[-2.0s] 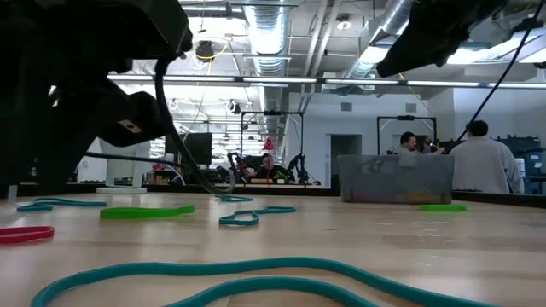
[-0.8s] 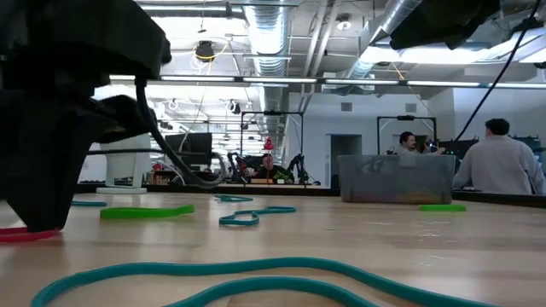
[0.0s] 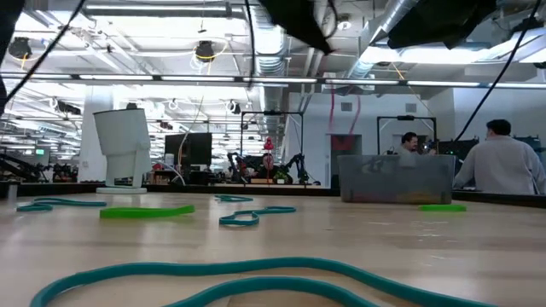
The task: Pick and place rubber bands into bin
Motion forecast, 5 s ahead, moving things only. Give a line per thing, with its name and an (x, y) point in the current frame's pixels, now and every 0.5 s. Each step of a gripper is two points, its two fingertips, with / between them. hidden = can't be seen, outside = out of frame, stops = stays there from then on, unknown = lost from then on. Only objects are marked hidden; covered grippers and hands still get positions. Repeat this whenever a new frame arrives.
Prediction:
red rubber band: (344, 118) (353, 126) (358, 169) (363, 187) stops
robot's left gripper: (330, 52)/(330, 52) (353, 95)/(353, 95) (350, 153)/(350, 153) (357, 150)/(358, 151) (331, 113)/(332, 114) (243, 42)/(243, 42) (245, 102)/(245, 100) (244, 191)/(246, 191) (236, 197)/(237, 197) (221, 196)/(223, 196) (226, 195)/(227, 195)
robot's right gripper: (392, 39)/(391, 45) (390, 33)/(388, 37) (390, 67)/(390, 69) (385, 73)/(386, 75) (397, 83)/(400, 83) (440, 39)/(444, 40) (441, 88)/(441, 94) (440, 38)/(434, 48) (416, 87)/(416, 93) (405, 100)/(406, 104) (397, 98)/(399, 102)

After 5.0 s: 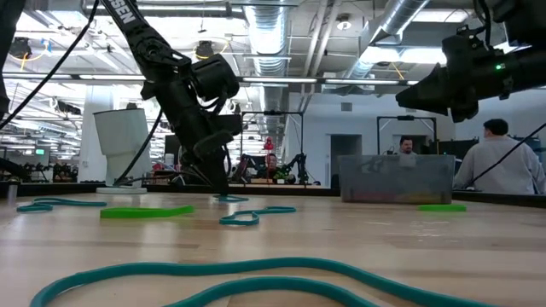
teal rubber band: (230, 199) (231, 198) (242, 188) (311, 121) (362, 123) (384, 175) (384, 186) hidden hidden hidden hidden
robot's left gripper: (226, 195)/(227, 195) (224, 202)/(226, 202) (267, 170)/(267, 170) (337, 49)/(337, 49) (365, 95)/(365, 95) (384, 160)/(384, 160) (385, 159)/(385, 159) (390, 155)/(390, 155) (387, 154)/(390, 154) (339, 76)/(341, 75) (236, 42)/(237, 40)
robot's right gripper: (397, 98)/(399, 102) (396, 93)/(397, 97) (396, 90)/(397, 95) (395, 75)/(396, 80) (399, 41)/(400, 47) (399, 39)/(400, 44) (397, 47)/(399, 51) (397, 47)/(399, 51) (397, 47)/(399, 51) (414, 23)/(413, 28) (430, 22)/(429, 26)

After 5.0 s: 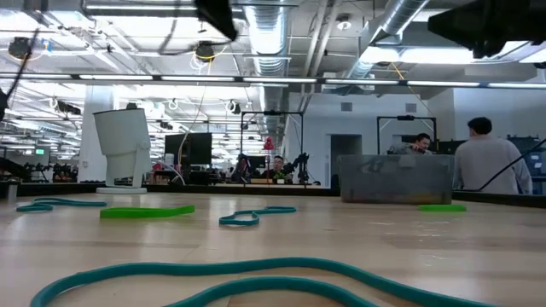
teal rubber band: (60, 205) (60, 205) (60, 205) (60, 205) (163, 183) (267, 162) (370, 141) (378, 159) (387, 177) hidden hidden
robot's left gripper: (236, 42)/(237, 40) (149, 120)/(150, 115) (72, 177)/(68, 174) (52, 210)/(48, 212) (126, 177)/(126, 177) (287, 38)/(287, 38) (375, 110)/(375, 110) (396, 153)/(396, 153) (392, 157)/(392, 157) (394, 160)/(394, 160) (384, 170)/(384, 170)
robot's right gripper: (430, 22)/(429, 26) (433, 18)/(432, 24) (432, 31)/(430, 36) (433, 18)/(431, 25) (433, 18)/(431, 25) (429, 19)/(429, 25) (425, 26)/(426, 31) (424, 35)/(425, 39) (423, 47)/(423, 52) stops

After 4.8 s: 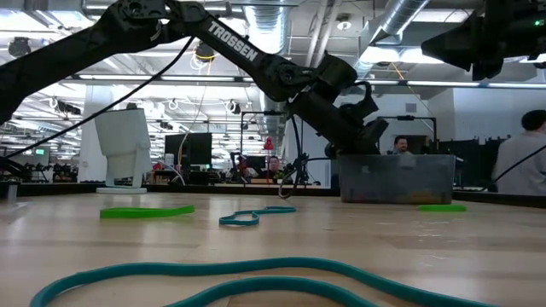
robot's left gripper: (388, 166)/(388, 166) (389, 162)/(389, 162) (383, 167)/(385, 167) (379, 154)/(385, 154) (297, 76)/(299, 74) (216, 93)/(218, 90) (242, 177)/(244, 174) (282, 213)/(287, 212) (276, 218)/(279, 218) (247, 206)/(247, 206) (268, 208)/(270, 209)
robot's right gripper: (423, 47)/(423, 52) (423, 45)/(424, 51) (423, 45)/(423, 51) (423, 45)/(424, 50) (441, 19)/(437, 25) (445, 26)/(442, 32) (436, 37)/(436, 42) (434, 38)/(434, 43) (434, 44)/(434, 50) (434, 51)/(435, 57) (434, 52)/(435, 57)

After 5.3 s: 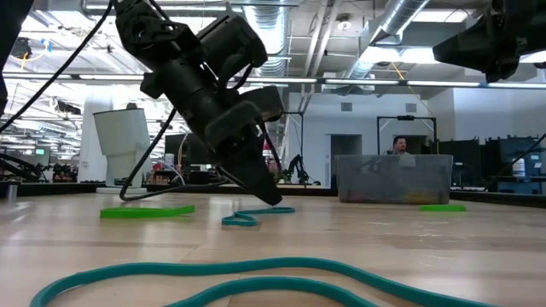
teal rubber band: (256, 216) (256, 217) (273, 201) (338, 145) (372, 135) (382, 177) hidden hidden hidden hidden hidden
robot's left gripper: (277, 204)/(279, 203) (282, 217)/(285, 217) (281, 224)/(282, 225) (346, 86)/(346, 86) (377, 104)/(377, 104) (389, 154)/(389, 154) (386, 161)/(386, 161) (382, 163)/(386, 163) (363, 96)/(367, 94) (305, 52)/(306, 50) (214, 20)/(214, 19)

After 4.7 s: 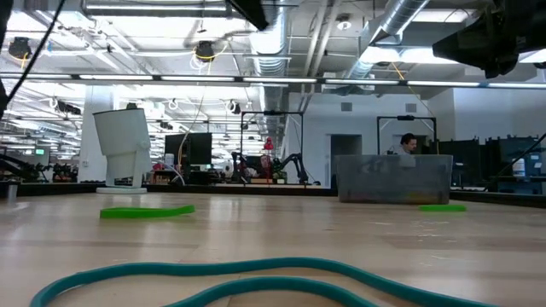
teal rubber band: (260, 286) (260, 286) (260, 286) (260, 286) (260, 286) (260, 286) (260, 286) (260, 286) (260, 286) (260, 286) (275, 283)
robot's left gripper: (267, 32)/(267, 30) (196, 46)/(196, 45) (225, 92)/(220, 87) (276, 125)/(268, 116) (264, 133)/(252, 122) (294, 163)/(276, 148) (299, 232)/(286, 229) (286, 229)/(271, 229) (267, 244)/(253, 245) (215, 282)/(197, 292) (239, 263)/(239, 263)
robot's right gripper: (434, 49)/(434, 54) (453, 56)/(447, 64) (440, 66)/(437, 72) (432, 72)/(431, 77) (435, 61)/(434, 68) (436, 62)/(434, 69) (435, 67)/(433, 74) (432, 78)/(431, 84) stops

